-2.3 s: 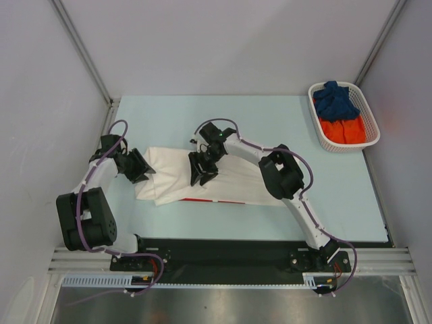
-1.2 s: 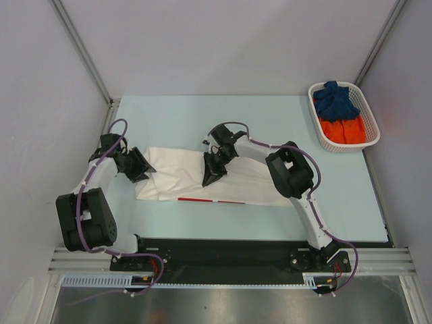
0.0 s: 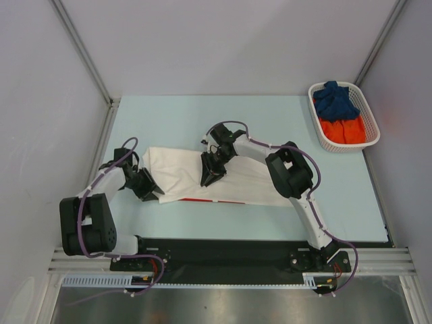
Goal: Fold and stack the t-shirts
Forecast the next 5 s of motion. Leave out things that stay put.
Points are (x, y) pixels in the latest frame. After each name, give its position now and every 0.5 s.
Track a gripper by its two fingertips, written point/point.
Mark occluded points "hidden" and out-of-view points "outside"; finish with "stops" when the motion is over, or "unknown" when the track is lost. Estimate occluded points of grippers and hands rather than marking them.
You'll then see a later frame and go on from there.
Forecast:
white t-shirt with red Coca-Cola print: (220, 178) (220, 178) (220, 178) (220, 178) (220, 178) (220, 178) (220, 178) (220, 178) (220, 177) (218, 170) (212, 158)
robot's left gripper: (159, 197)/(163, 193) (161, 194)/(161, 194) (159, 186)/(159, 186) (160, 189)/(160, 188) (156, 178)/(159, 176) (168, 193)/(168, 193) (166, 195)/(166, 194) (166, 170)/(173, 166) (176, 180)/(181, 177) (176, 166)/(182, 164) (183, 126)/(191, 123)
robot's right gripper: (202, 186)/(205, 186) (203, 186)/(204, 186) (205, 189)/(205, 189) (205, 190)/(205, 190) (206, 188)/(210, 188) (199, 188)/(200, 188) (208, 192)/(210, 192) (255, 159)/(261, 160) (279, 166)/(286, 166) (278, 177)/(284, 177) (238, 193)/(244, 193)

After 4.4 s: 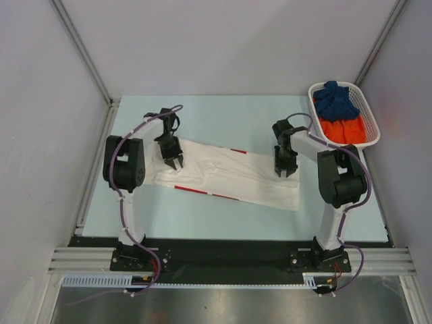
white t-shirt with red Coca-Cola print: (219, 171) (213, 158) (207, 162) (207, 162) (207, 162) (207, 162) (207, 162) (207, 162) (207, 162) (206, 166) (205, 169)
robot's left gripper: (176, 168)/(181, 167) (182, 128)/(191, 125) (180, 114)/(191, 109) (195, 124)/(206, 122) (192, 183)/(201, 182) (195, 220)/(208, 217) (201, 227)/(213, 220) (205, 227)/(211, 222) (208, 226)/(208, 226) (197, 232)/(197, 232) (192, 233)/(192, 233)
robot's right gripper: (279, 176)/(286, 176) (242, 192)/(248, 192) (226, 195)/(232, 195) (247, 192)/(255, 191) (251, 203)/(259, 202) (257, 205)/(262, 204) (254, 203)/(261, 203) (253, 203)/(260, 203) (252, 205)/(256, 205) (256, 214)/(256, 214) (251, 217)/(251, 217)

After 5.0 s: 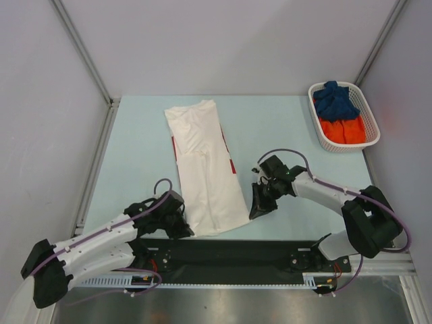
white t-shirt with red Coca-Cola print: (205, 169) (203, 153) (202, 147) stops
robot's left gripper: (192, 233)/(192, 233) (180, 183)/(180, 183) (180, 170)/(180, 170) (181, 162)/(181, 162) (175, 156)/(182, 152) (184, 154)/(187, 153) (199, 163)/(200, 162) (190, 149)/(191, 149) (172, 138)/(182, 132) (171, 201)/(184, 190) (179, 199)/(188, 186)
robot's right gripper: (250, 217)/(250, 217) (232, 160)/(232, 160) (225, 150)/(225, 150) (227, 147)/(227, 147) (224, 139)/(228, 140) (220, 145)/(222, 146) (213, 151)/(213, 151) (218, 140)/(218, 140) (235, 145)/(239, 147) (239, 172)/(250, 177) (235, 174)/(244, 178)

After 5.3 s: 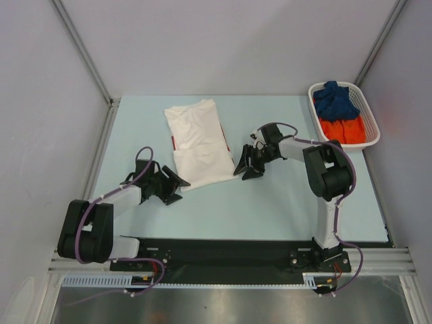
white t-shirt with red Coca-Cola print: (201, 145) (201, 145) (201, 145) (201, 146) (203, 164) (201, 158) (200, 153) (201, 147) (200, 143) stops
robot's left gripper: (181, 196)/(189, 185) (184, 193)/(188, 186) (183, 190)/(189, 180) (186, 187)/(186, 187) (181, 206)/(181, 206) (175, 183)/(175, 183) (175, 141)/(175, 141) (178, 137)/(178, 137) (168, 125)/(172, 120) (184, 114)/(186, 113) (206, 133)/(207, 133)
robot's right gripper: (234, 174)/(242, 179) (232, 174)/(239, 178) (232, 173)/(238, 177) (233, 177)/(233, 177) (240, 198)/(240, 198) (233, 165)/(233, 165) (221, 132)/(221, 132) (220, 124)/(220, 124) (219, 114)/(223, 120) (227, 106)/(229, 109) (207, 131)/(207, 131)

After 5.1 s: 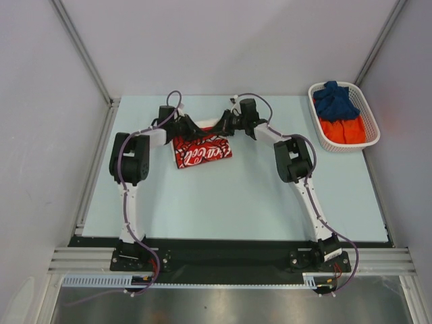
robot's left gripper: (206, 134)/(206, 134) (192, 123)/(192, 123) (188, 111)/(189, 109) (203, 115)/(204, 114) (213, 126)/(214, 125) (210, 126)/(211, 124) (202, 143)/(203, 141) (194, 157)/(197, 154) (173, 150)/(186, 142) (166, 155)/(181, 148) (183, 153)/(195, 147)
robot's right gripper: (209, 133)/(209, 133) (212, 122)/(212, 122) (226, 114)/(227, 114) (225, 113)/(225, 113) (215, 153)/(215, 153) (218, 153)/(218, 153) (211, 133)/(211, 133) (219, 130)/(219, 130) (230, 132)/(231, 132) (244, 148)/(245, 148) (251, 148)/(251, 149)

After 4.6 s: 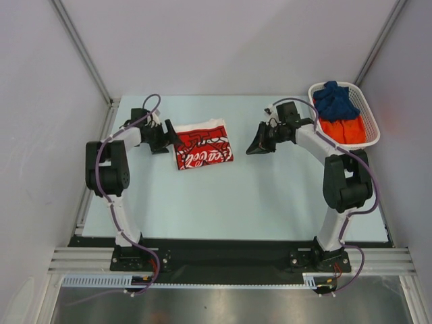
white t-shirt with red Coca-Cola print: (201, 144) (206, 144) (203, 139) (178, 130) (152, 121) (140, 117) stops
robot's left gripper: (170, 151)/(183, 144) (185, 154)/(194, 149) (185, 143)/(185, 143) (148, 128)/(148, 128) (129, 120)/(129, 120) (124, 118)/(124, 118) (117, 116)/(127, 117) (102, 101)/(117, 99) (129, 115)/(142, 108) (169, 176)/(180, 169) (174, 201)/(181, 193)
robot's right gripper: (247, 152)/(248, 152) (251, 150)/(251, 150) (255, 162)/(255, 162) (255, 180)/(255, 180) (249, 187)/(249, 187) (246, 179)/(246, 179) (246, 177)/(246, 177) (246, 171)/(246, 171) (255, 172)/(256, 172) (267, 192)/(268, 192) (268, 211)/(269, 211)

